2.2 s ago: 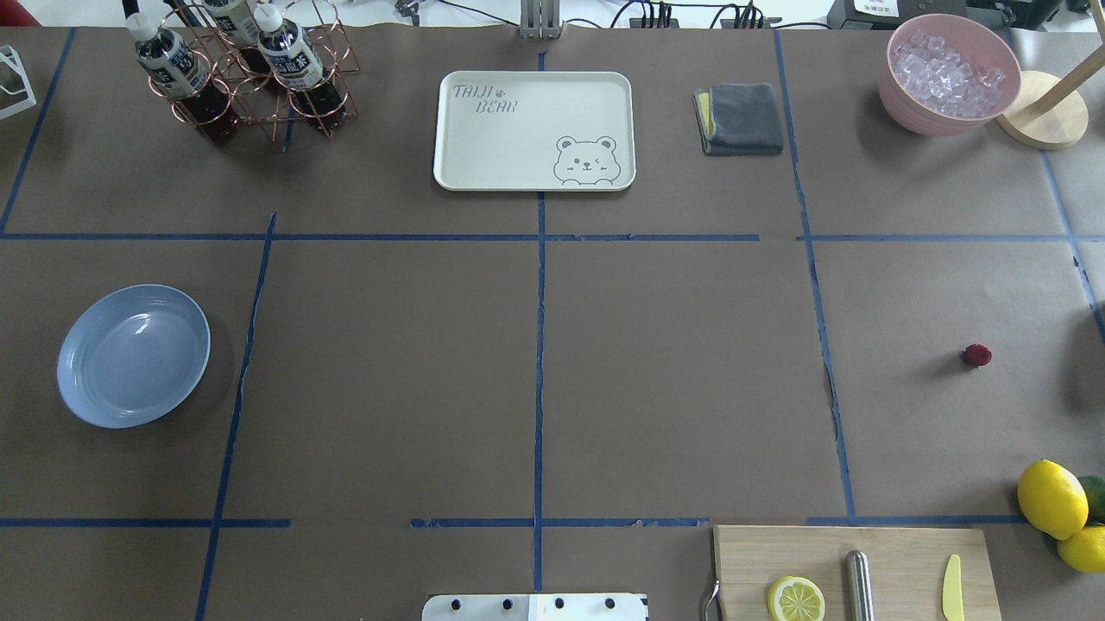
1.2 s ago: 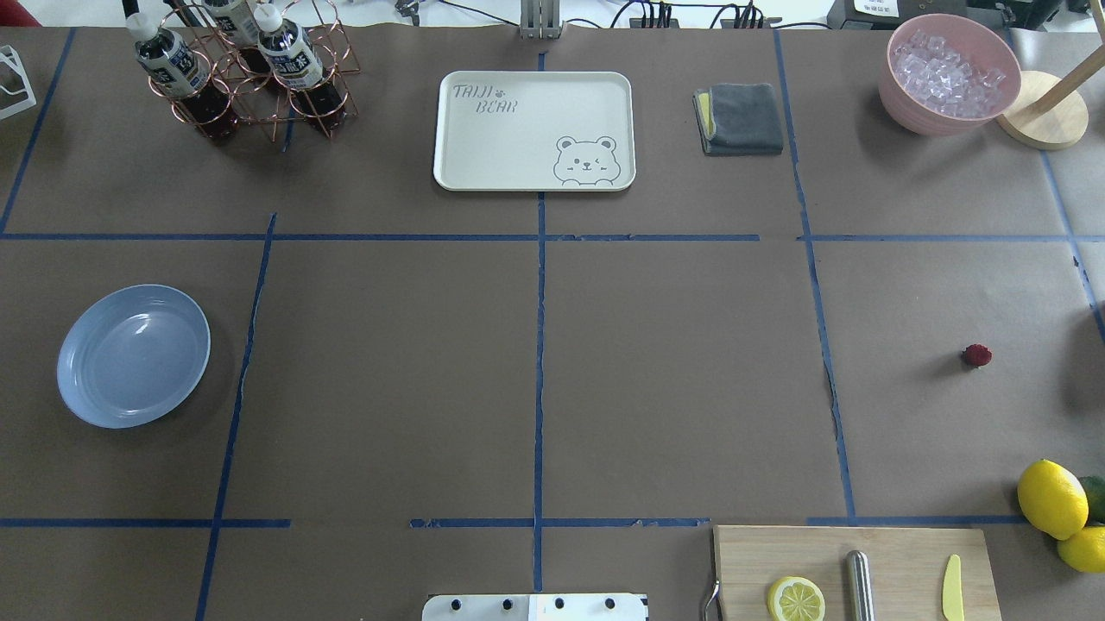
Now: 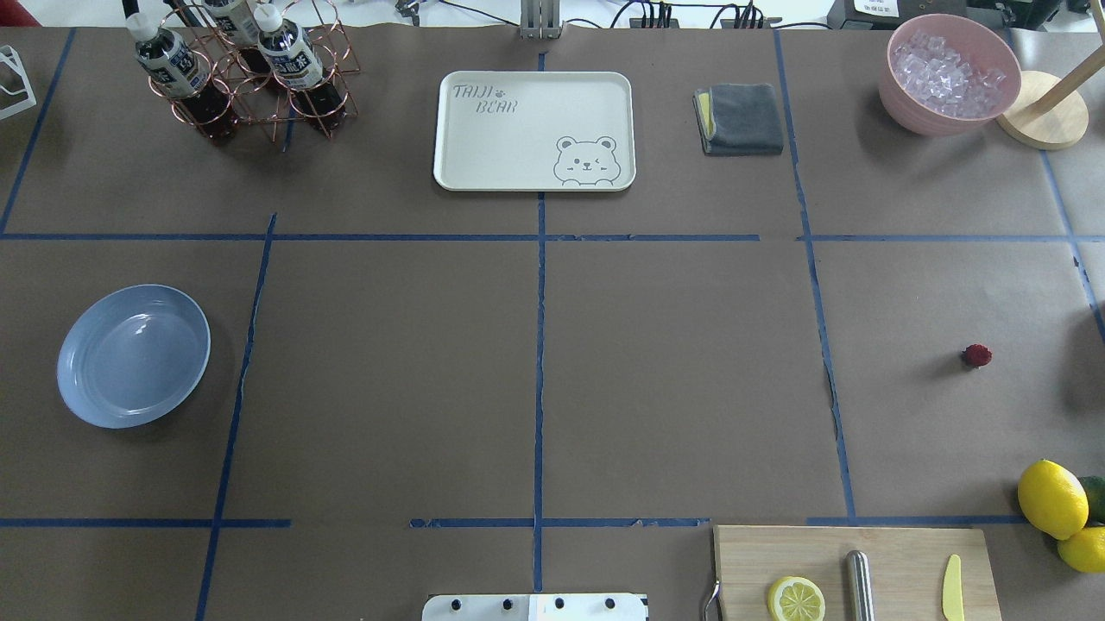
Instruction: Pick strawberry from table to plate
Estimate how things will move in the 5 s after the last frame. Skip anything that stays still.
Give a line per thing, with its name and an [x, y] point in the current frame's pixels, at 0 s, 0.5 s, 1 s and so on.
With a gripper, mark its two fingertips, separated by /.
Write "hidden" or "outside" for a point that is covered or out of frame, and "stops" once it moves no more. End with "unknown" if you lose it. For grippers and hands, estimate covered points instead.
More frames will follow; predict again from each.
blue plate: [133, 355] [133, 355] [133, 355] [137, 358] [157, 361] [260, 360] [382, 360] [504, 359] [537, 359] stops
left gripper: outside [39, 274]/[40, 283] [69, 328]/[70, 336] [82, 341]/[82, 347] [102, 343]/[100, 349] [204, 336]/[202, 343] [328, 336]/[325, 343] [452, 336]/[449, 343] [420, 295]/[416, 302] [331, 239]/[326, 247] [278, 205]/[273, 214]

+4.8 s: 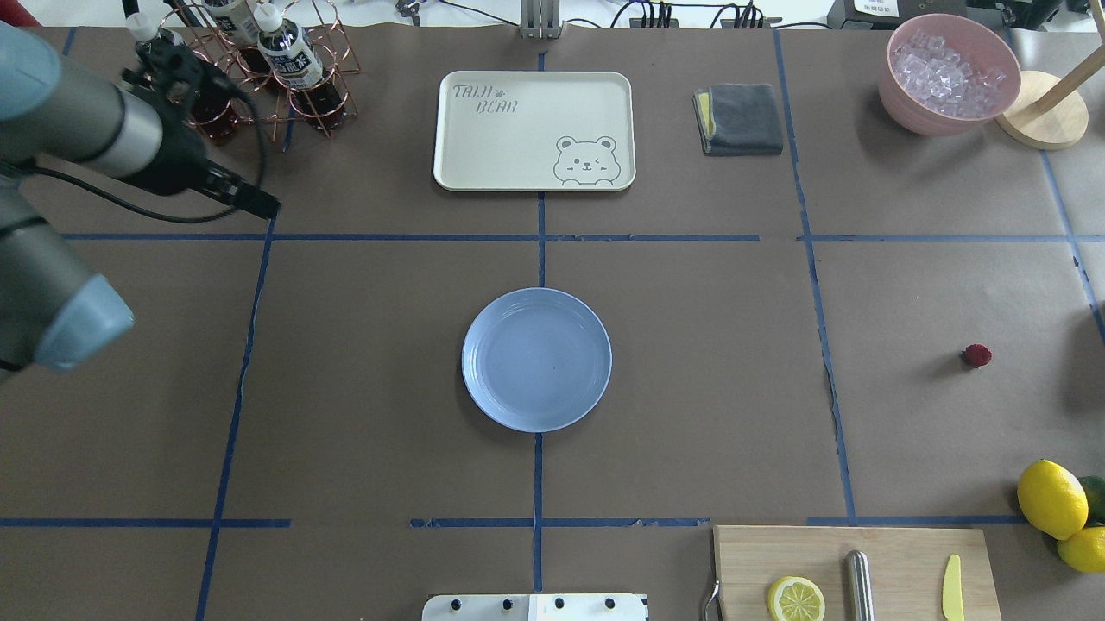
red strawberry: [977, 355] [977, 355] [977, 355] [977, 355] [977, 355] [977, 355] [977, 355] [890, 340] [747, 314] [607, 303] [568, 319]
right gripper: outside outside [1056, 219]/[1059, 233] [990, 284]/[993, 296] [976, 311]/[981, 325] [969, 326]/[974, 341] [963, 342]/[968, 357] [876, 333]/[882, 348] [738, 307]/[746, 321] [602, 296]/[611, 310] [559, 316]/[567, 329]

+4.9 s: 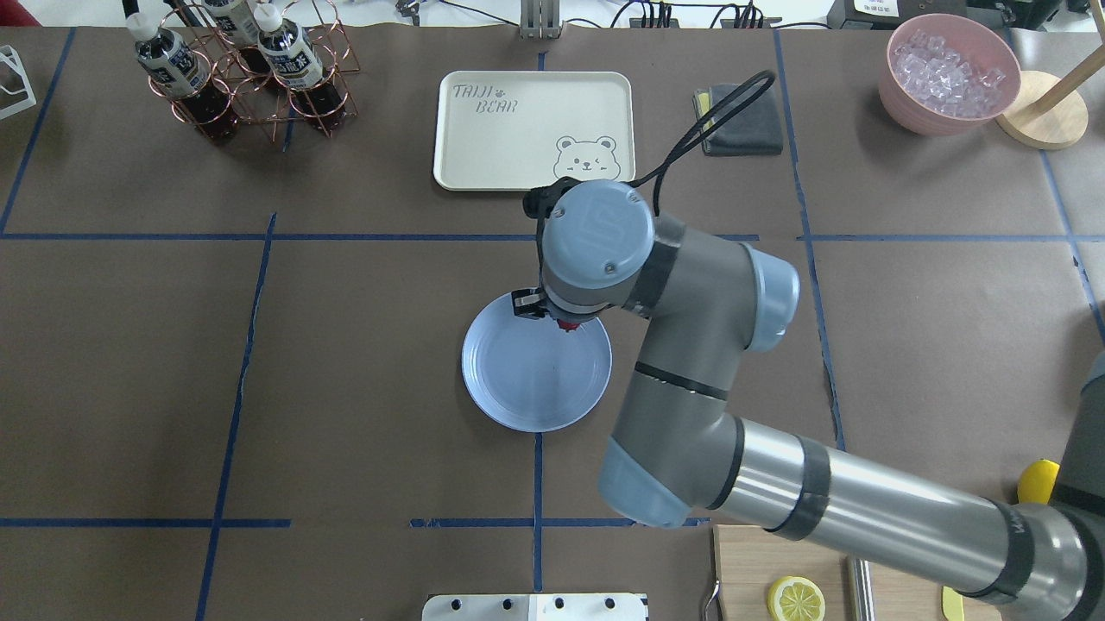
red strawberry: [568, 319] hidden hidden [540, 354] stops
right gripper: [563, 312]/[572, 324] [535, 343]/[540, 361] [533, 336]/[539, 354] [549, 290]/[555, 308] [794, 115]/[803, 132] [1046, 105]/[1055, 119] outside outside outside outside outside

